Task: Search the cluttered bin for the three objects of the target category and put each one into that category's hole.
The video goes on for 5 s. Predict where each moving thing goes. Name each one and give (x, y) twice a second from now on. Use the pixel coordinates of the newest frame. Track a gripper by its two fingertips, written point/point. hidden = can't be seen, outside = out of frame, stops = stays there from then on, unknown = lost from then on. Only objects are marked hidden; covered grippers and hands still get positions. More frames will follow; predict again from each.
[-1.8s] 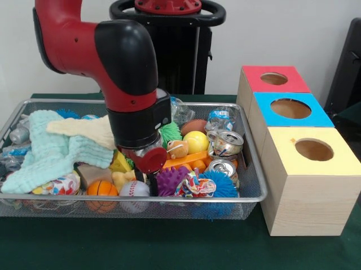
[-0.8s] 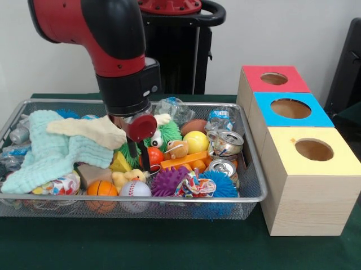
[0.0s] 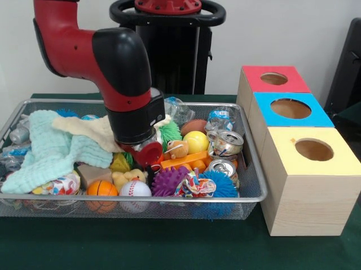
yellow plush duck: (128, 181) (128, 181) (126, 180) (125, 179) (123, 177) (122, 177) (124, 177) (132, 171) (132, 165) (139, 157) (164, 150)
gripper: (149, 184)/(138, 175) (148, 186)/(137, 176) (141, 184)/(130, 174) (141, 184)/(129, 175) (133, 176)/(133, 176) (133, 176)/(133, 176) (135, 177)/(135, 177) (147, 171)/(146, 171) (144, 166)/(144, 166) (147, 156)/(147, 156) (175, 150)/(175, 150)

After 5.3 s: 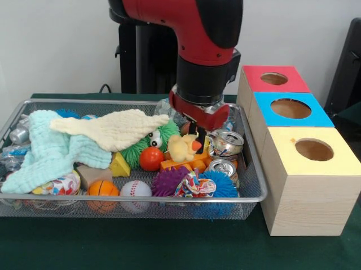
yellow plush duck: (183, 147) (194, 141) (209, 125) (234, 117) (261, 107) (285, 100) (270, 98) (249, 88) (252, 74) (262, 66) (281, 62)
gripper: (192, 148)/(192, 148) (203, 141)/(203, 141) (219, 127)/(219, 127) (246, 119)/(245, 119) (278, 109)/(278, 108) (297, 105)/(297, 105) (273, 107)/(273, 107) (252, 98)/(252, 98) (259, 82)/(259, 81) (265, 75)/(265, 75) (286, 70)/(286, 70)

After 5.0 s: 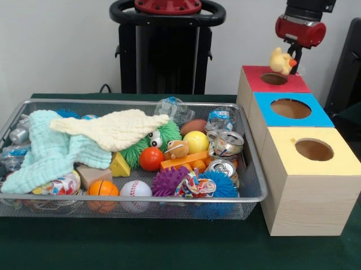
yellow plush duck: (281, 62) (305, 58) (302, 59) (302, 60) (305, 58) (308, 51) (315, 46) (329, 44) (337, 47) (341, 53) (325, 52)
gripper: (283, 71)/(283, 71) (307, 67)/(307, 67) (304, 68)/(304, 68) (304, 69)/(304, 68) (306, 68)/(306, 68) (309, 59)/(309, 59) (314, 53)/(314, 53) (328, 51)/(328, 51) (345, 50)/(345, 50) (346, 60)/(345, 60) (332, 61)/(332, 61)

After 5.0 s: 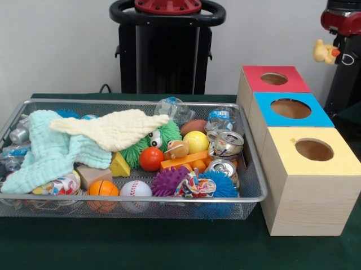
yellow plush duck: (325, 52) (322, 49) (310, 52) (294, 56) (282, 58) (274, 60) (269, 61) (264, 59) (263, 57) (266, 58) (267, 57)
gripper: (332, 61)/(332, 61) (329, 55)/(328, 55) (317, 58)/(317, 58) (300, 62)/(300, 62) (285, 61)/(284, 61) (278, 66)/(278, 66) (275, 67)/(275, 67) (270, 66)/(270, 66) (269, 62)/(269, 62) (272, 62)/(272, 62) (274, 64)/(274, 64)

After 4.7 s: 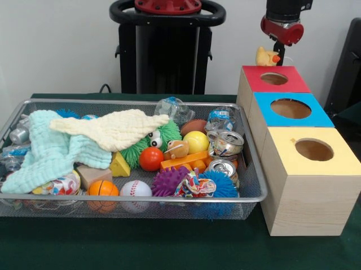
yellow plush duck: (267, 58) (266, 57) (269, 55) (273, 55) (271, 54) (271, 54) (272, 56) (273, 61) (274, 67) (273, 70) (273, 71)
gripper: (273, 64)/(273, 64) (273, 62)/(273, 62) (275, 59)/(275, 59) (281, 59)/(281, 59) (279, 58)/(279, 58) (279, 58)/(279, 58) (280, 60)/(279, 60) (281, 65)/(281, 65) (284, 71)/(284, 71) (281, 74)/(281, 74) (280, 75)/(280, 75)

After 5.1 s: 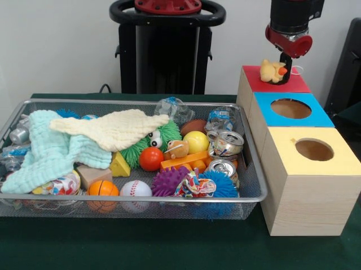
yellow plush duck: (272, 71) (273, 72) (272, 73) (270, 76) (270, 83) (271, 86) (271, 86) (271, 86) (273, 84) (273, 80) (274, 77)
gripper: (280, 75)/(280, 74) (280, 75)/(280, 75) (279, 76)/(279, 76) (271, 88)/(271, 88) (271, 96)/(271, 96) (275, 99)/(274, 99) (275, 99)/(274, 99) (272, 99)/(272, 99) (274, 92)/(273, 91) (277, 81)/(277, 81) (281, 76)/(281, 76)

